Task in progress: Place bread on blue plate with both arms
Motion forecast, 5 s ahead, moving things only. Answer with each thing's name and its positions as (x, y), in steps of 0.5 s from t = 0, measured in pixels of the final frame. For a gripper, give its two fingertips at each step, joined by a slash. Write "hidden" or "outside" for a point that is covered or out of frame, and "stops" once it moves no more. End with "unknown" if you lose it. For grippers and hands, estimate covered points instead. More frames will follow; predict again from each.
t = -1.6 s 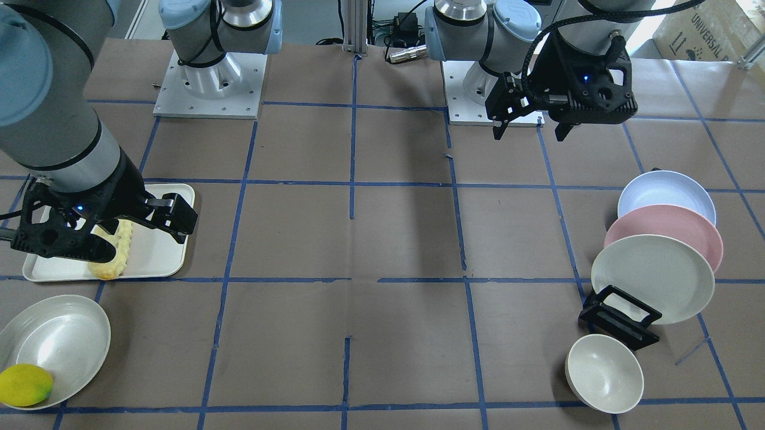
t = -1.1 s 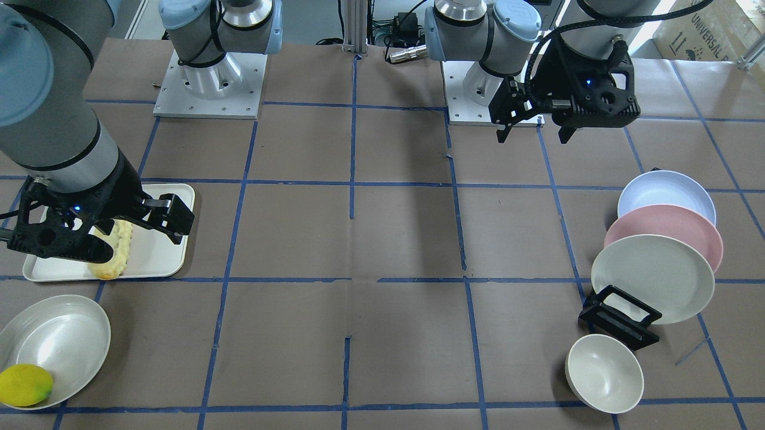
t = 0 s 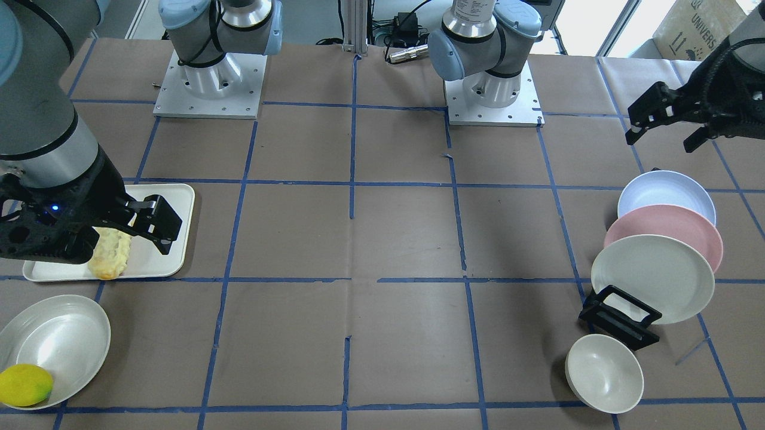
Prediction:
blue plate: (666, 208) (666, 208) (666, 208) (666, 208) (666, 208) (666, 208) (666, 208) (672, 198) (680, 185) (677, 163) (640, 159)
robot's left gripper: (683, 148)/(630, 141) (731, 143)/(684, 132) (759, 143)/(719, 130) (758, 169)/(727, 155) (745, 205)/(717, 191) (723, 227)/(698, 213) (705, 226)/(695, 220) (707, 221)/(706, 220) (722, 209)/(721, 208) (723, 172)/(722, 172) (702, 165)/(701, 165)
robot's right gripper: (164, 248)/(97, 243) (115, 240)/(45, 249) (94, 228)/(30, 237) (106, 230)/(51, 236) (115, 234)/(65, 239) (135, 235)/(87, 239) (133, 232)/(86, 237) (133, 234)/(86, 239) (137, 238)/(93, 245) (123, 246)/(103, 249) (102, 251)/(98, 252)

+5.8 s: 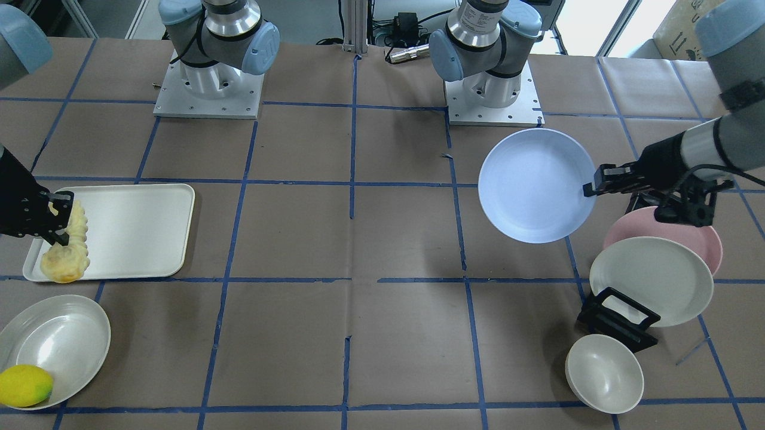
yellow bread loaf: (67, 244) (87, 236) (110, 229) (153, 223) (196, 222) (239, 238) (283, 253) (319, 267) (330, 275) (340, 283) (342, 284)
blue plate: (537, 185) (459, 210) (387, 234) (362, 255) (342, 271) stops
robot's left gripper: (588, 191)/(587, 191) (498, 213)/(496, 213) (417, 250)/(415, 250) (389, 272)/(386, 272) (417, 276)/(391, 274) (486, 239)/(438, 236) (531, 206)/(478, 201) (549, 193)/(492, 187) (555, 184)/(497, 180) stops
robot's right gripper: (65, 243)/(60, 244) (79, 233)/(74, 233) (125, 230)/(121, 230) (164, 226)/(160, 225) (191, 223)/(187, 222) (216, 224)/(212, 223) (279, 243)/(275, 242) (328, 273)/(324, 272) (343, 285)/(340, 285) (353, 287)/(326, 283) (346, 290)/(299, 283)

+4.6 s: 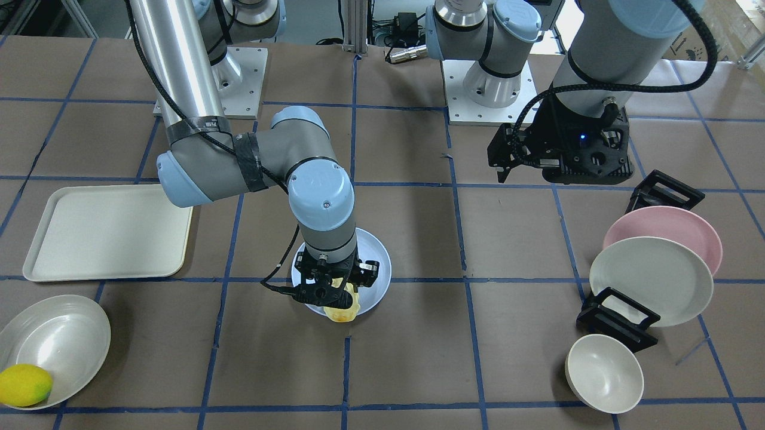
robot's right gripper: (356, 287)/(322, 282) (336, 292)/(288, 286) (253, 299)/(196, 296) (200, 270)/(139, 270) (162, 232)/(100, 231) (152, 218)/(88, 216) stops

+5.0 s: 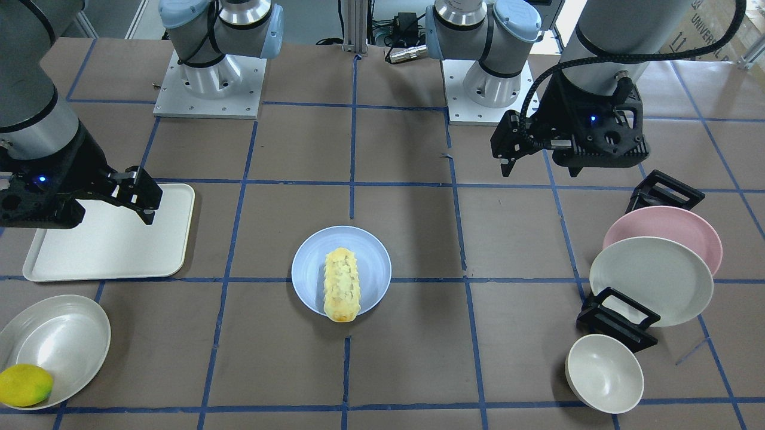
robot's left gripper: (568, 172)/(507, 172) (569, 172)/(507, 171) (569, 170)/(507, 170) (570, 170)/(509, 170) (554, 178)/(495, 177) stops

